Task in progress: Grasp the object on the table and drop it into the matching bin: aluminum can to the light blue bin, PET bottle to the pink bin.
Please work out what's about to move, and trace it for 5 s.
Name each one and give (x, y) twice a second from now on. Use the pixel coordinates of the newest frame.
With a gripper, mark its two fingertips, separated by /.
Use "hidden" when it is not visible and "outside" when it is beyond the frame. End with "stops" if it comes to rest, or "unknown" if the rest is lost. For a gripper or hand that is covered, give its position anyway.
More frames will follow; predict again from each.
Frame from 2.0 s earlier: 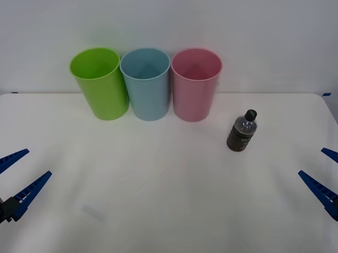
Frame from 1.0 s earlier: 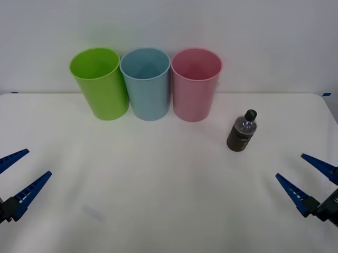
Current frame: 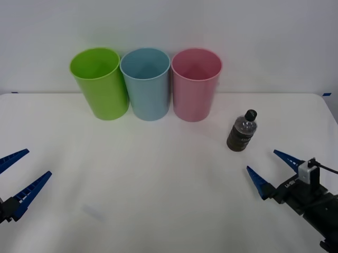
PET bottle with black cap: (242, 132) (242, 132) (242, 132) (242, 132) (242, 132) (242, 132) (240, 132) (239, 131) (235, 124) (232, 114) (233, 101)
robot's right gripper: (249, 167)/(274, 152) (237, 158)/(262, 146) (231, 147)/(258, 137) (226, 139)/(253, 130) (221, 133)/(247, 125) (221, 132)/(247, 124) (221, 131)/(246, 124) (229, 129)/(236, 126) (226, 123)/(233, 121) (220, 110)/(228, 107) (218, 98)/(225, 94)

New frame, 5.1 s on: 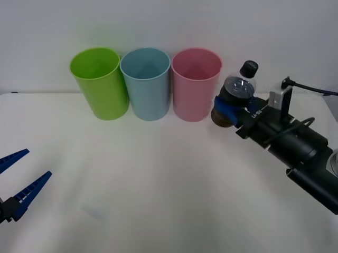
PET bottle with black cap: (234, 96) (235, 69) (231, 49) (218, 37) (209, 31) (202, 26) (202, 24) (197, 71) (193, 91) (192, 95) (192, 95)
robot's right gripper: (218, 94)/(225, 89) (217, 69)/(224, 64) (214, 48)/(221, 44) (204, 36)/(211, 33) (190, 29)/(197, 26) (187, 25)/(194, 22) (188, 24)/(195, 21) (183, 26)/(204, 18) (181, 29)/(209, 19) (189, 34)/(216, 23) (203, 57)/(229, 42)

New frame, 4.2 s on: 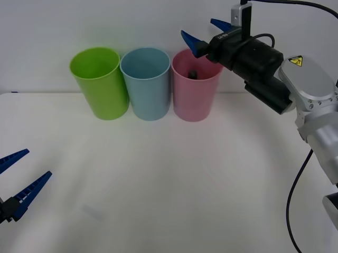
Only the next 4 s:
robot's right gripper: (184, 31)/(210, 20) (194, 42)/(220, 30) (210, 68)/(235, 52) (230, 102)/(254, 84) (250, 134)/(274, 115) (274, 160)/(300, 139) (287, 181)/(313, 156) (295, 202)/(316, 174) (295, 210)/(314, 181)

